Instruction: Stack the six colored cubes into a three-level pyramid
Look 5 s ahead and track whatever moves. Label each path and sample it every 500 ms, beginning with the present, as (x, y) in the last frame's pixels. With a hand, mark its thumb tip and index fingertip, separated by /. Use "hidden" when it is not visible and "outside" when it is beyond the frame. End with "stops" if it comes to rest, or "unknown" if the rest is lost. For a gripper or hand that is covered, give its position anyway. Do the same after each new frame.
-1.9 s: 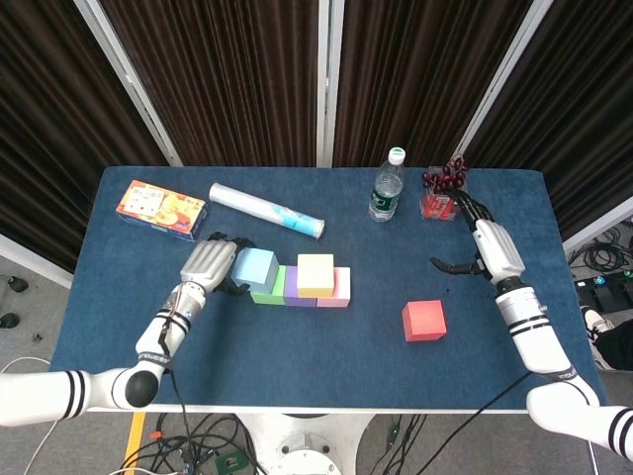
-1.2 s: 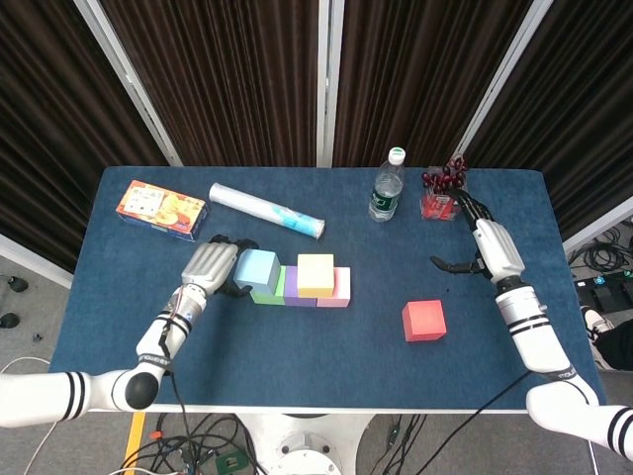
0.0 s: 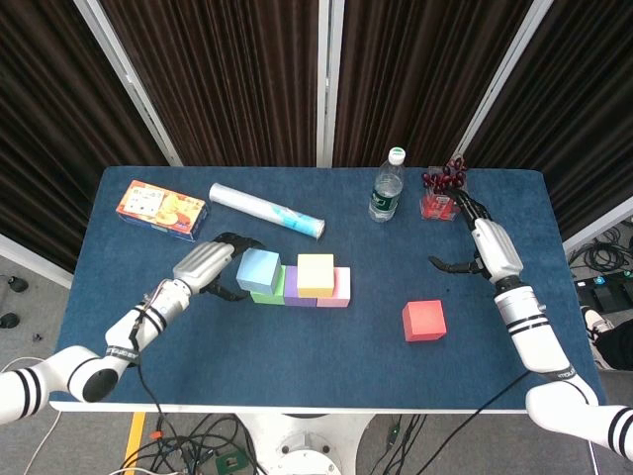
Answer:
light blue cube: (258, 270) (258, 270) (258, 270) (258, 268) (259, 269) (268, 271) (274, 272) (277, 273) stops
left robot hand: (247, 295)/(266, 247) (246, 293)/(267, 249) (250, 285)/(268, 251) (251, 282)/(265, 247) (254, 283)/(265, 247) (264, 286)/(274, 249) (271, 286)/(280, 249) (273, 287)/(283, 250) stops

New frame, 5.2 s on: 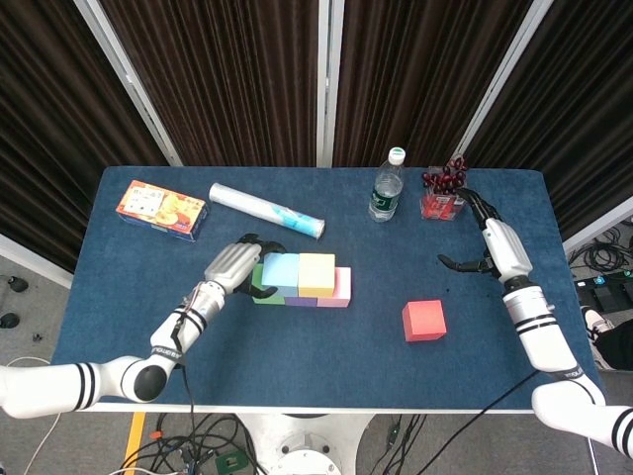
red cube: (424, 321) (424, 321) (424, 321) (424, 321) (424, 321) (424, 321) (424, 321) (424, 321) (424, 319) (409, 306) (367, 278)
left robot hand: (277, 288)/(287, 252) (276, 287)/(286, 250) (277, 288)/(287, 252) (277, 289)/(287, 250) (273, 288)/(285, 242) (214, 263)/(220, 211) (153, 251)/(151, 199) (138, 258)/(135, 206) stops
right robot hand: (438, 255)/(455, 188) (437, 255)/(455, 188) (437, 255)/(455, 188) (437, 255)/(455, 188) (439, 255)/(457, 188) (447, 295)/(456, 227) (447, 333)/(445, 264) (435, 339)/(429, 275) (424, 334)/(417, 275) (409, 323)/(403, 261) (367, 295)/(360, 228)

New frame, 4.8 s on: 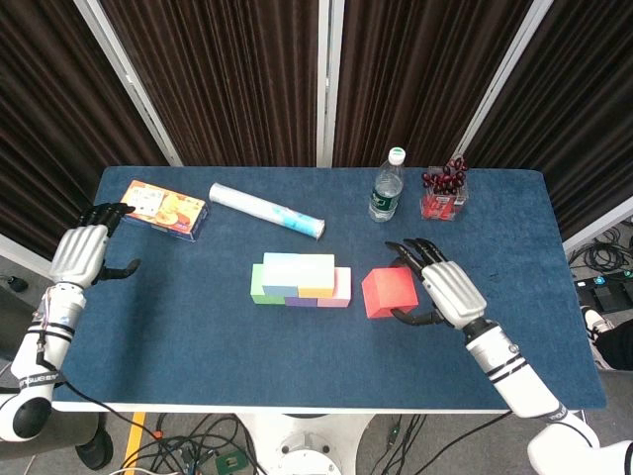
red cube: (390, 292) (336, 264) (304, 261) (296, 261) (295, 261) (295, 261) (295, 261) (293, 257) (299, 255) (299, 257) (297, 260)
right robot hand: (391, 310)/(385, 242) (335, 280)/(325, 213) (303, 277)/(289, 213) (299, 280)/(282, 217) (308, 282)/(291, 211) (320, 277)/(304, 208) (312, 281)/(294, 214) (306, 271)/(290, 208) (310, 272)/(303, 206) (307, 276)/(308, 210) (304, 279)/(307, 214)

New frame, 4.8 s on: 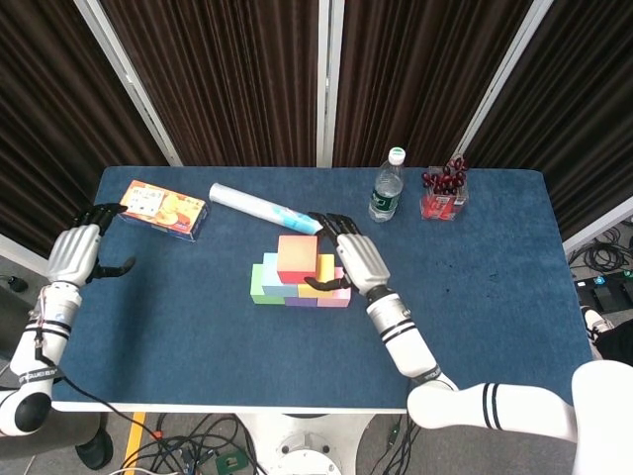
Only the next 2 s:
left robot hand: (135, 257)/(128, 207) (135, 258)/(128, 207) (135, 258)/(128, 207) (135, 257)/(127, 206) (111, 256)/(98, 203)
right robot hand: (305, 278)/(308, 213) (304, 281)/(306, 216) (302, 283)/(305, 218) (303, 288)/(304, 220) (348, 279)/(351, 206)

